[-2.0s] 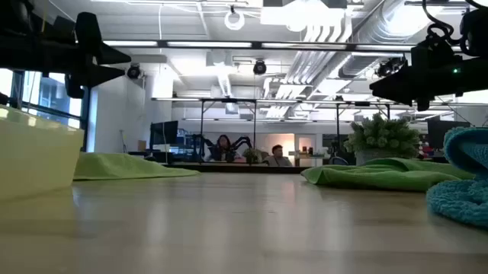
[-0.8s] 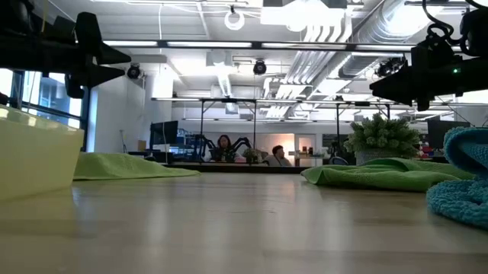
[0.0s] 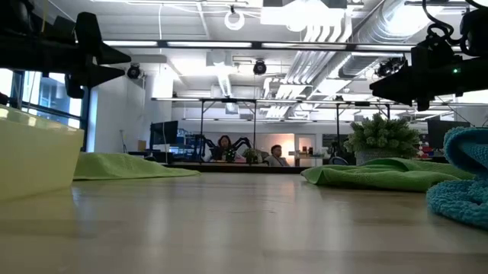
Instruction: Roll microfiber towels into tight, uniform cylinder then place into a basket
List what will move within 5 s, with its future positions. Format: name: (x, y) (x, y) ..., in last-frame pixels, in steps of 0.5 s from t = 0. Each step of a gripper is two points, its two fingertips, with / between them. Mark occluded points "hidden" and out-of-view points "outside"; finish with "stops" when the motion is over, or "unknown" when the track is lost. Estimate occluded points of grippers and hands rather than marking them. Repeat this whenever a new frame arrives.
robot's left gripper: (120, 61)/(127, 49) (120, 61)/(127, 49) (120, 61)/(127, 49) (120, 61)/(127, 49) (120, 61)/(127, 49) (125, 44)/(127, 29) (116, 4)/outside (116, 5)/outside (148, 6)/outside (199, 29)/(205, 17) (235, 53)/(240, 39)
robot's right gripper: (369, 89)/(372, 94) (369, 89)/(372, 94) (369, 89)/(372, 94) (369, 89)/(372, 94) (369, 89)/(372, 94) (369, 89)/(372, 94) (369, 89)/(372, 94) (370, 75)/(372, 81) (377, 49)/(380, 53) (366, 38)/(371, 41) (329, 40)/(333, 44)

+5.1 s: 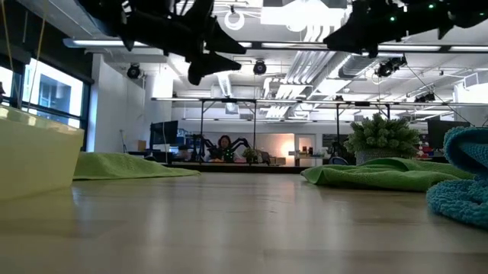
green microfiber towel: (390, 175) (391, 175) (392, 175) (393, 175) (387, 175) (360, 175) (297, 174) (257, 174) stops
teal microfiber towel: (473, 180) (473, 180) (473, 180) (473, 180) (473, 180) (473, 180) (475, 183) (484, 198) hidden hidden hidden
robot's left gripper: (240, 56)/(245, 41) (289, 80)/(296, 68) (331, 139)/(343, 134) (311, 169)/(321, 172) (288, 184)/(296, 190) (266, 185)/(275, 190) (190, 164)/(190, 174) (193, 129)/(192, 134) (206, 125)/(200, 128) (190, 126)/(181, 129) (181, 113)/(174, 114)
robot's right gripper: (322, 41)/(326, 46) (313, 40)/(314, 46) (353, 82)/(353, 90) (388, 97)/(389, 106) (431, 73)/(423, 89) outside outside outside outside (465, 117)/(449, 123) (302, 128)/(303, 132)

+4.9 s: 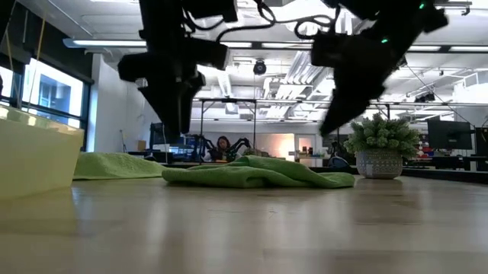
green microfiber towel: (257, 174) (257, 174) (255, 174) (304, 150) (335, 158) (326, 177) stops
robot's left gripper: (184, 121)/(177, 124) (175, 69)/(174, 62) (173, 60)/(173, 53) (183, 66)/(184, 62) (224, 112)/(227, 115) (236, 154)/(239, 161) (196, 145)/(199, 145) (235, 163)/(238, 162) (236, 184)/(241, 185) stops
robot's right gripper: (317, 131)/(318, 134) (292, 162)/(294, 163) (285, 179)/(285, 179) (303, 96)/(303, 97) (350, 125)/(350, 128) (369, 104)/(366, 115) (333, 105)/(335, 113) (327, 141)/(324, 146) (334, 148)/(329, 151) (342, 151)/(333, 153) (359, 173)/(348, 170)

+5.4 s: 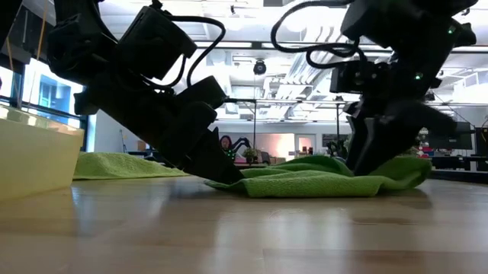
robot's right gripper: (353, 175)/(345, 168) (336, 137)/(337, 128) (343, 140)/(345, 143) (361, 169)/(364, 164) (335, 144)/(341, 142) (348, 169)/(356, 165) (340, 165)/(350, 163) (346, 175)/(354, 172) (339, 164)/(347, 159) (332, 171)/(340, 170) (326, 167)/(330, 167)

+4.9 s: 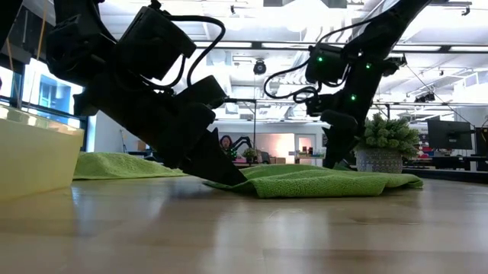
green microfiber towel: (316, 182) (316, 182) (316, 182) (316, 181) (316, 169) (316, 153) (316, 138) (319, 136) (318, 137) (315, 136) (259, 114)
robot's left gripper: (238, 179)/(243, 180) (239, 179)/(243, 180) (239, 179)/(243, 180) (246, 170)/(251, 171) (283, 117)/(292, 114) (306, 68)/(319, 65) (283, 139)/(295, 137) (262, 159)/(276, 155) (228, 132)/(238, 132) (217, 141)/(217, 141) (174, 68)/(174, 68)
robot's right gripper: (326, 167)/(330, 167) (329, 170)/(332, 169) (329, 174)/(330, 173) (334, 170)/(334, 170) (323, 118)/(323, 118) (331, 60)/(331, 60) (337, 31)/(337, 31) (336, 37)/(336, 37) (336, 37)/(336, 37) (331, 35)/(331, 35) (316, 31)/(316, 31)

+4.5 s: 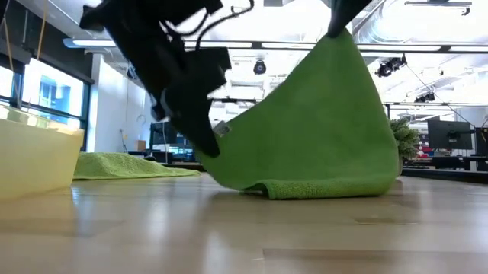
green microfiber towel: (315, 136) (259, 114) (262, 87) (257, 77) (249, 85) (252, 91) (258, 112) (264, 134) (265, 152) (260, 165) (258, 172)
robot's left gripper: (217, 141)/(217, 141) (174, 68)/(174, 68) (184, 14)/(184, 14) outside outside outside (191, 33)/(191, 33) (180, 53)/(180, 53) (184, 96)/(184, 96) (174, 131)/(174, 131) (185, 138)/(185, 138)
robot's right gripper: (331, 35)/(331, 35) (316, 31)/(316, 31) (324, 20)/(324, 20) outside outside (331, 11)/(331, 11) (361, 55)/(361, 55) (359, 92)/(359, 92) (338, 128)/(338, 128) (324, 150)/(324, 150) (322, 151)/(322, 151)

